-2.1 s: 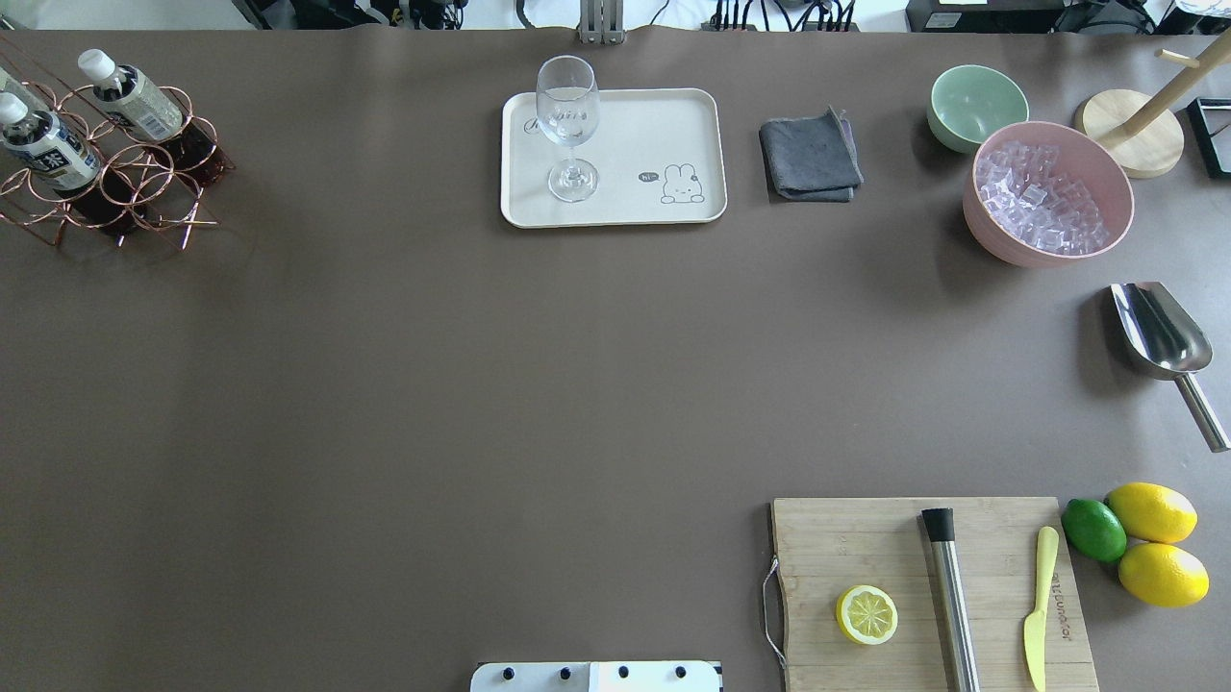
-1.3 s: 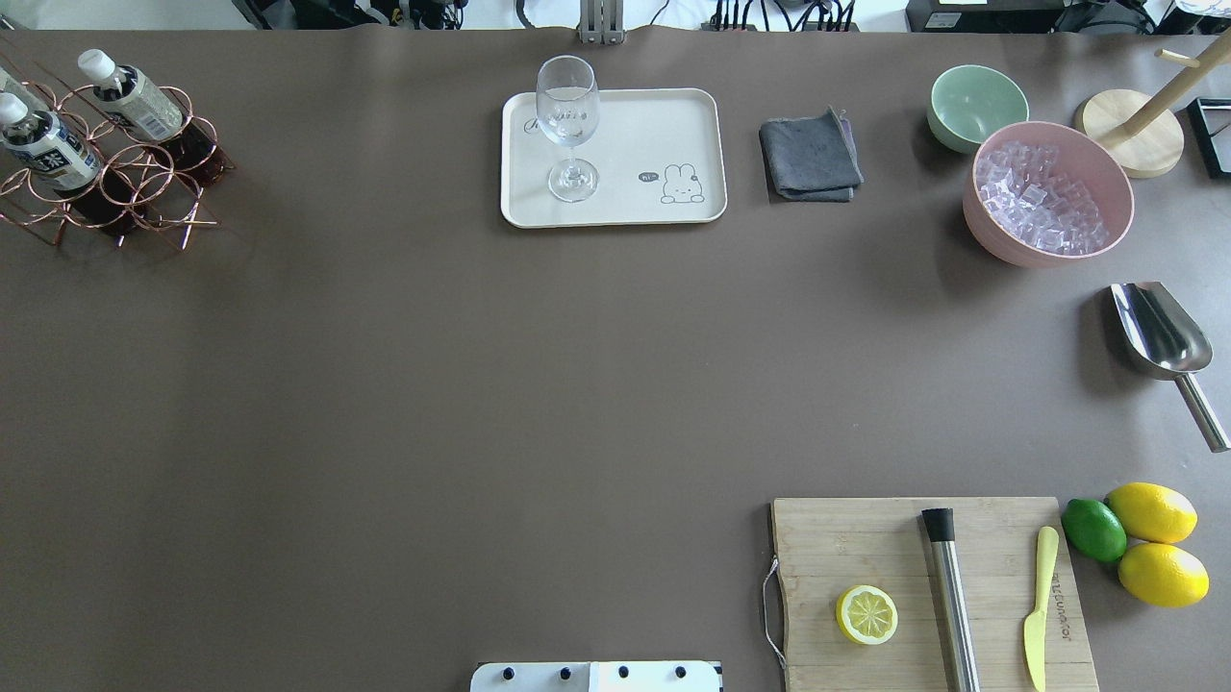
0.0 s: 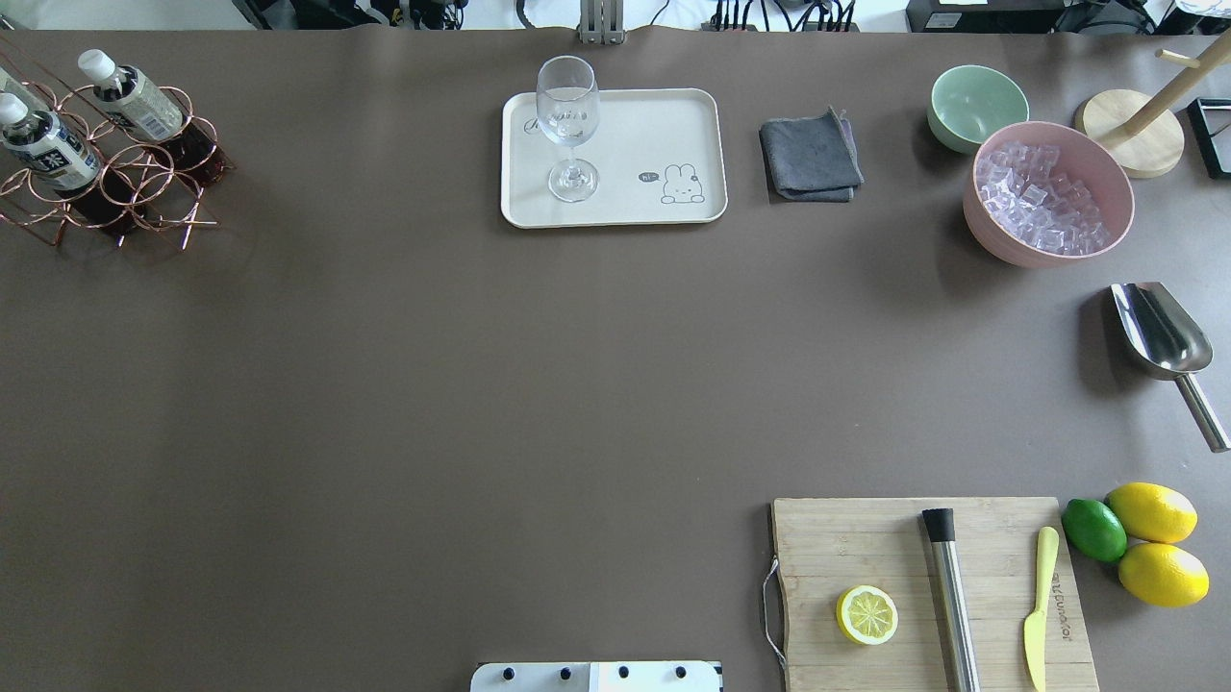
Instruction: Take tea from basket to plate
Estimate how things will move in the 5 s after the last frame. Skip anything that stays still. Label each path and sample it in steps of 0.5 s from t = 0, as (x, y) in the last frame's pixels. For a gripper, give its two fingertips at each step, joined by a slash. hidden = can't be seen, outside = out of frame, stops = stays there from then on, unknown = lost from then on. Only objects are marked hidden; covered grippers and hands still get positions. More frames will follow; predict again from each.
copper wire basket: (100, 165) (100, 165) (100, 165) (100, 165) (100, 165) (100, 165) (100, 165) (100, 165) (98, 164) (86, 155) (156, 214)
tea bottle with white cap: (154, 119) (154, 119) (154, 119) (154, 119) (154, 119) (154, 119) (154, 119) (154, 119) (151, 117) (137, 103) (215, 155)
tea bottle with white cap: (69, 167) (69, 167) (69, 167) (69, 167) (69, 167) (69, 167) (69, 167) (69, 167) (66, 167) (48, 165) (123, 231)
robot's right gripper: outside (1078, 251)/(1095, 194) (890, 209)/(900, 144) (746, 225)/(763, 156) (726, 251)/(742, 178) (765, 268)/(777, 194) (774, 257)/(791, 191) (784, 238)/(799, 167) (783, 240)/(794, 163) (791, 244)/(802, 168) (794, 243)/(806, 168)

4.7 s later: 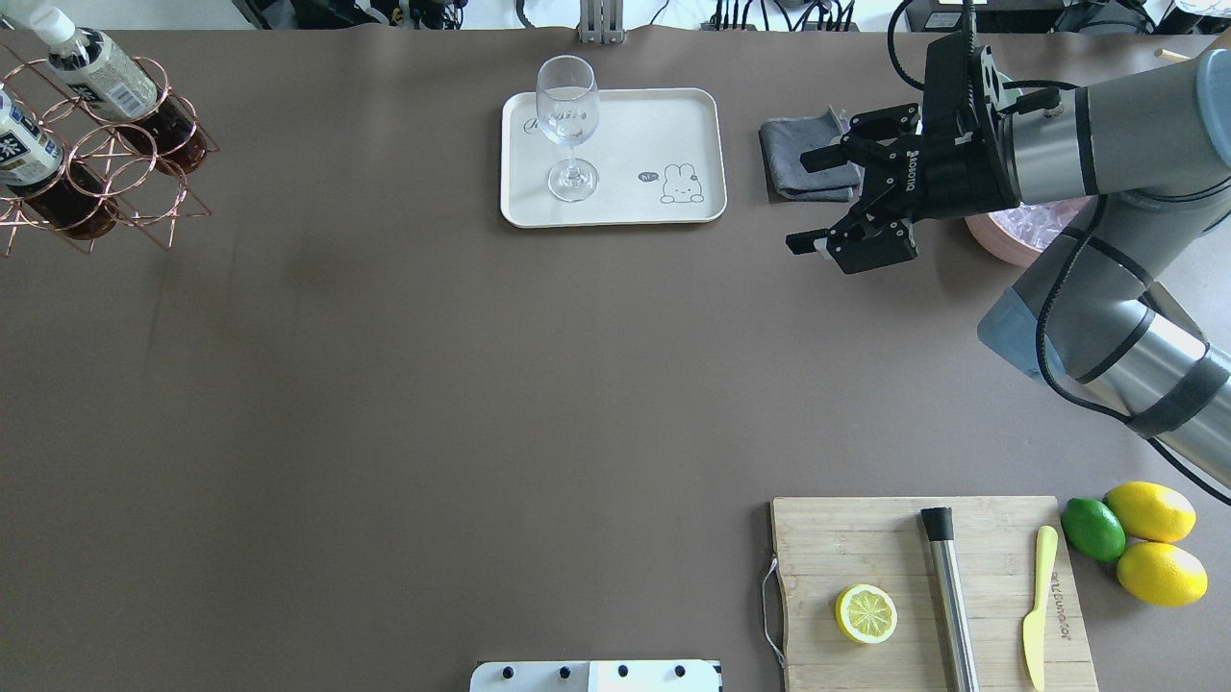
copper wire basket: (77, 150) (204, 253) (331, 357) (445, 426) (486, 416) (524, 408) (551, 409) (569, 409) stops
tea bottle with white cap: (123, 90) (270, 194) (418, 298) (544, 374) (579, 365) (611, 357) (630, 356) (642, 356) (651, 356) stops
tea bottle with white cap: (35, 163) (177, 272) (319, 380) (441, 455) (483, 445) (523, 437) (551, 442) (571, 444) stops
tea bottle with white cap: hidden hidden hidden (368, 365) (407, 360) (442, 358) (461, 369) (475, 377) (485, 366) (494, 358) (496, 358)
robot's left gripper: outside outside (215, 243)/(221, 220) (407, 322)/(411, 300) (484, 320)/(485, 298) (512, 306)/(513, 285) (542, 323)/(542, 302) (565, 357)/(564, 335) stops
robot's right gripper: (791, 242)/(803, 167) (796, 245)/(809, 170) (826, 267)/(836, 191) (848, 280)/(856, 203) (848, 278)/(857, 202) (850, 278)/(859, 203) (854, 277)/(862, 202) (854, 271)/(863, 197) (845, 266)/(854, 191) (798, 275)/(808, 198) (737, 278)/(748, 194)

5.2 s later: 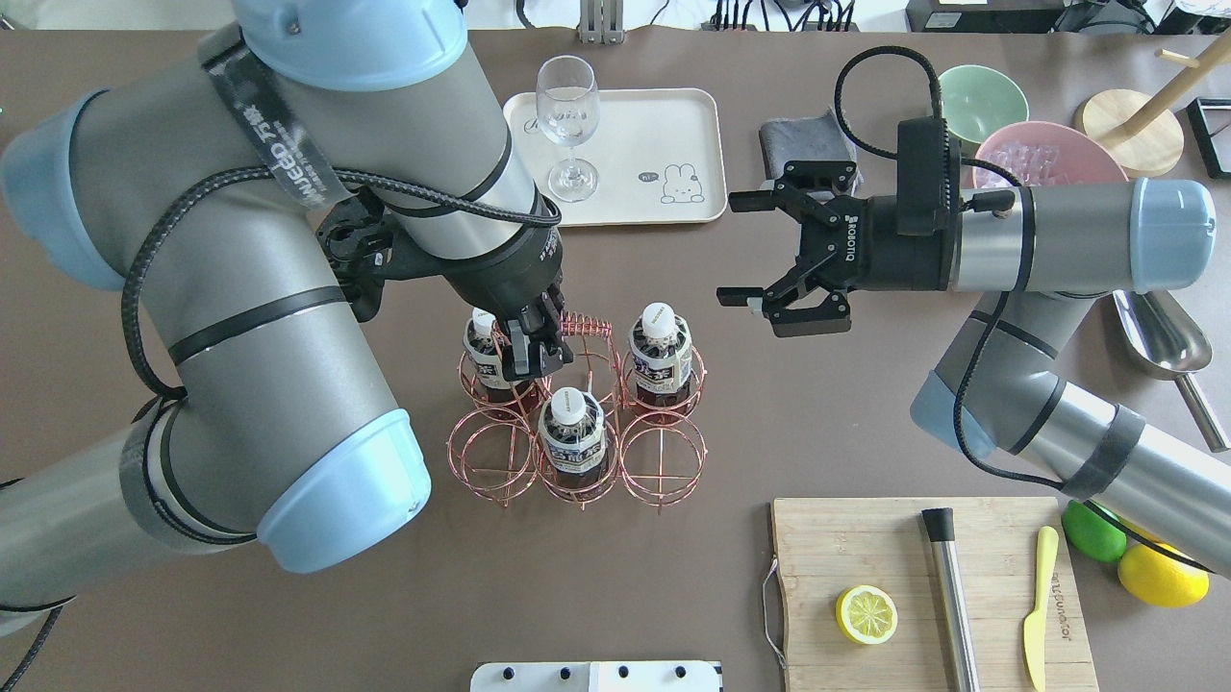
robot's left gripper: (564, 361)/(564, 339) (568, 369)/(568, 347) (574, 379)/(574, 357) (578, 391)/(578, 369) (569, 376)/(570, 354) stops
robot's right gripper: (718, 292)/(729, 205) (693, 347)/(701, 260) (671, 379)/(681, 295) (661, 388)/(671, 306) (651, 386)/(663, 306) (643, 377)/(654, 311) (630, 367)/(641, 306) (642, 358)/(653, 298) (640, 349)/(650, 299) (639, 338)/(645, 309) (639, 337)/(645, 308)

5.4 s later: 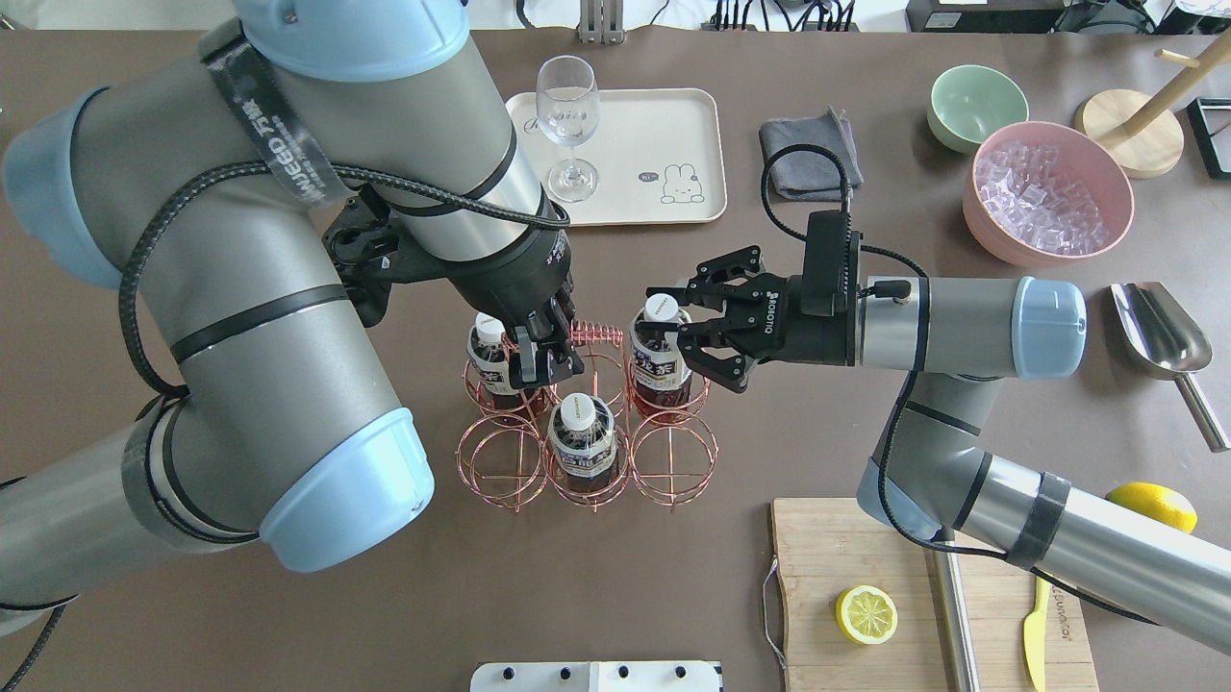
copper wire basket: (587, 417) (599, 410) (604, 416) (588, 387) (498, 313) (338, 238) (206, 176) (113, 146) (74, 142) (62, 141) (51, 140)
tea bottle with white cap: (662, 356) (671, 314) (699, 241) (749, 141) (769, 59) (729, 66) (703, 97) (688, 114) (682, 117) (678, 120) (673, 123)
tea bottle with white cap: (585, 444) (594, 435) (598, 444) (582, 417) (493, 342) (322, 261) (177, 194) (73, 161) (32, 158) stops
tea bottle with white cap: (498, 363) (504, 358) (514, 363) (503, 344) (416, 267) (261, 174) (112, 113) hidden hidden hidden hidden
robot's left gripper: (575, 371)/(575, 349) (575, 371)/(576, 349) (577, 371)/(577, 349) (556, 338)/(556, 315) (433, 228)/(435, 205) (219, 121)/(226, 100) (17, 30)/(25, 10) outside outside stops
robot's right gripper: (640, 325)/(647, 296) (650, 270)/(658, 239) (685, 178)/(695, 146) (743, 68)/(756, 39) outside outside (684, 48)/(706, 33) (678, 52)/(700, 38) (672, 67)/(694, 53) (670, 71)/(692, 57) (660, 76)/(707, 47)

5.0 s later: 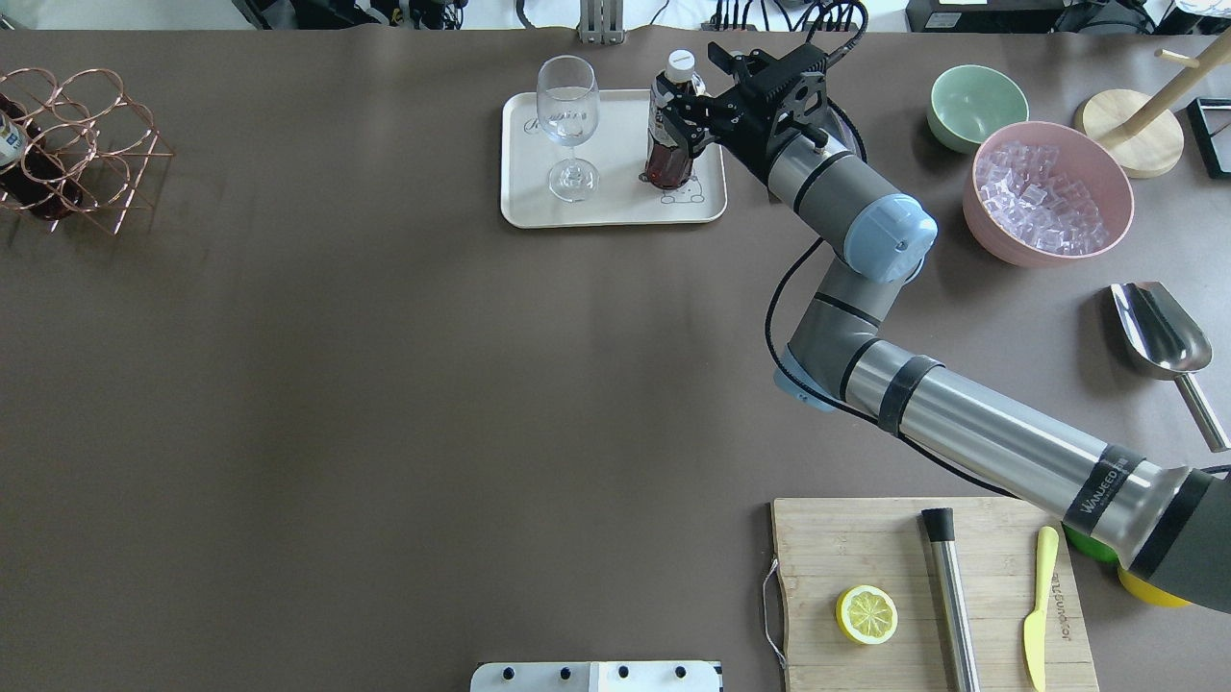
robot's right gripper: (661, 76)/(705, 48) (665, 63)/(726, 24) (690, 57)/(744, 12) (733, 79)/(777, 35) (797, 116)/(837, 87) (877, 161)/(923, 152) (959, 172)/(1016, 185) (1113, 224)/(1180, 241) outside outside outside

